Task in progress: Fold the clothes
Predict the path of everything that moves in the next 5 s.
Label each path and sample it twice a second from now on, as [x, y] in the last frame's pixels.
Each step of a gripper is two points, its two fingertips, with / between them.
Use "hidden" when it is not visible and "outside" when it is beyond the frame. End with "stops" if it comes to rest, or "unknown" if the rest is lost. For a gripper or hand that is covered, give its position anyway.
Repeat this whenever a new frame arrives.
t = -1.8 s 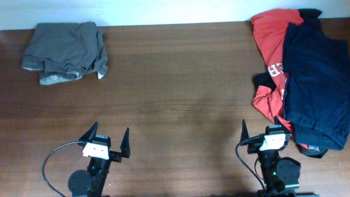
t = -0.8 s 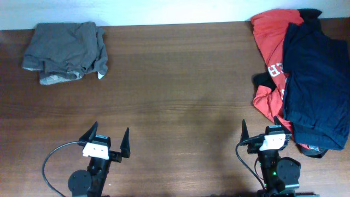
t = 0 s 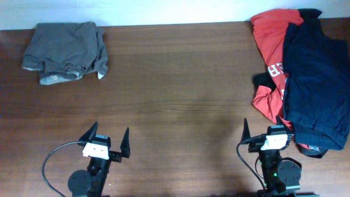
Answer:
robot's left gripper: [97, 123]/[127, 127] [89, 117]/[123, 123] [77, 99]/[116, 107] [87, 34]/[120, 47] [103, 55]/[127, 58] [110, 70]/[131, 71] [92, 77]/[116, 70] [117, 66]/[138, 69] [167, 57]/[187, 70] [189, 69]/[209, 84] [187, 70]/[207, 84]
robot's right gripper: [246, 119]/[276, 116] [251, 114]/[285, 109] [268, 114]/[310, 108] [270, 70]/[314, 60] [238, 58]/[266, 49] [225, 75]/[248, 69] [246, 73]/[273, 74] [228, 78]/[252, 73] [264, 76]/[290, 84] [280, 89]/[299, 99] [280, 95]/[292, 101]

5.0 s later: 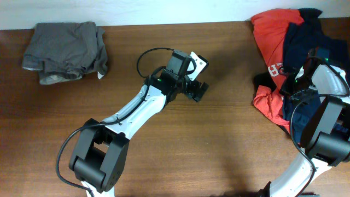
navy blue shorts: [316, 86] [317, 86] [317, 86] [317, 86] [317, 86] [317, 86] [319, 81] [227, 79] [194, 83] [187, 78] [181, 74]
robot's left gripper: [187, 70]/[207, 84] [187, 70]/[207, 84] [186, 70]/[207, 84] [186, 70]/[207, 84] [187, 70]/[207, 84] [187, 69]/[207, 83] [166, 38]/[190, 50] [93, 26]/[122, 28] [93, 49]/[119, 50] [110, 73]/[131, 77] [127, 79]/[143, 85]
robot's right gripper: [280, 95]/[292, 101] [290, 98]/[301, 105] [286, 99]/[297, 107] [289, 98]/[301, 108] [288, 102]/[300, 112] [293, 106]/[293, 106] [296, 81]/[296, 81] [211, 50]/[211, 50] [178, 53]/[178, 53] [174, 43]/[174, 43] [175, 42]/[175, 42]

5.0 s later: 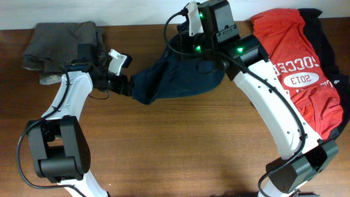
navy blue shorts: [181, 74] [181, 73] [178, 69] [174, 68] [170, 72] [162, 72] [158, 70] [158, 70] [155, 65] [148, 55] [161, 48]
robot's left gripper: [127, 79]/[143, 85] [154, 81]/[159, 85] [141, 68]/[141, 68] [143, 42]/[143, 42] [137, 35]/[137, 35] [122, 27]/[122, 27] [118, 26]/[118, 26] [118, 26]/[118, 26] [118, 27]/[118, 27] [89, 27]/[89, 27] [89, 9]/[89, 9]
robot's right gripper: [175, 42]/[175, 42] [175, 42]/[175, 42] [190, 47]/[190, 47] [212, 50]/[213, 50] [211, 60]/[224, 60] [172, 94]/[183, 91] [148, 118]/[162, 112] [147, 115]/[162, 109] [159, 110]/[160, 110] [194, 76]/[194, 76] [242, 26]/[242, 26]

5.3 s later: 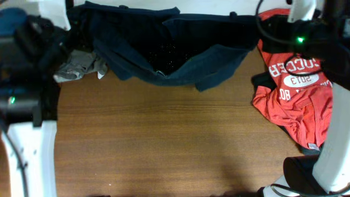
navy blue shorts: [168, 44] [170, 61] [176, 77] [178, 102] [180, 121] [186, 96] [186, 88] stops
robot's left gripper: [86, 6]/[86, 6] [83, 30]/[83, 30] [92, 33]/[92, 33] [79, 84]/[79, 84] [94, 75]/[94, 75] [126, 57]/[126, 57] [113, 27]/[137, 26] [112, 43]/[137, 41] [113, 84]/[138, 81] [122, 97]/[148, 97] [130, 125]/[148, 125]
robot's right gripper: [258, 27]/[258, 27] [266, 41]/[266, 41] [264, 42]/[264, 42] [301, 86]/[302, 86] [267, 82]/[268, 82] [239, 58]/[240, 58] [229, 28]/[251, 30] [228, 58]/[250, 61] [233, 73]/[257, 77] [232, 90]/[260, 90] [228, 105]/[253, 106]

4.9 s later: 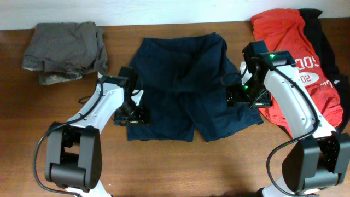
navy blue shorts: [187, 91] [186, 92] [181, 99] [178, 100] [179, 99] [182, 96] [186, 95] [189, 97] stops
robot's left gripper: [128, 123]/[149, 122] [137, 133]/[137, 133] [122, 145]/[122, 145] [121, 131]/[121, 131] [123, 129]/[123, 129] [123, 137]/[123, 137] [127, 149]/[127, 149] [128, 154]/[128, 154] [112, 114]/[135, 111] [123, 64]/[145, 67] [128, 52]/[148, 57]
robot's right gripper: [229, 105]/[253, 106] [228, 104]/[252, 104] [227, 101]/[252, 102] [206, 67]/[223, 63] [202, 59]/[214, 57] [208, 46]/[208, 46] [221, 27]/[221, 27] [222, 21]/[246, 24] [221, 28]/[246, 31] [216, 51]/[242, 51] [216, 55]/[242, 54]

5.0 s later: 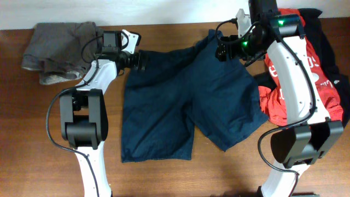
navy blue shorts: [189, 99] [188, 97] [183, 92] [174, 85] [169, 82] [166, 82] [164, 83] [164, 84] [163, 84] [166, 84] [172, 84]
robot's left gripper: [128, 52]/[148, 57] [142, 55]/[144, 55] [137, 37]/[137, 37] [120, 36]/[121, 36] [119, 37]/[119, 37] [109, 31]/[110, 31] [92, 29]/[111, 23] [91, 50]/[115, 44] [81, 58]/[110, 53] stops
robot's right gripper: [216, 55]/[242, 54] [217, 59]/[242, 59] [218, 73]/[242, 73] [227, 91]/[228, 91] [225, 96]/[225, 96] [226, 97]/[226, 97] [226, 97]/[226, 97] [221, 98]/[237, 100] [210, 109]/[210, 109] [210, 111]/[210, 111] [229, 93]/[229, 93]

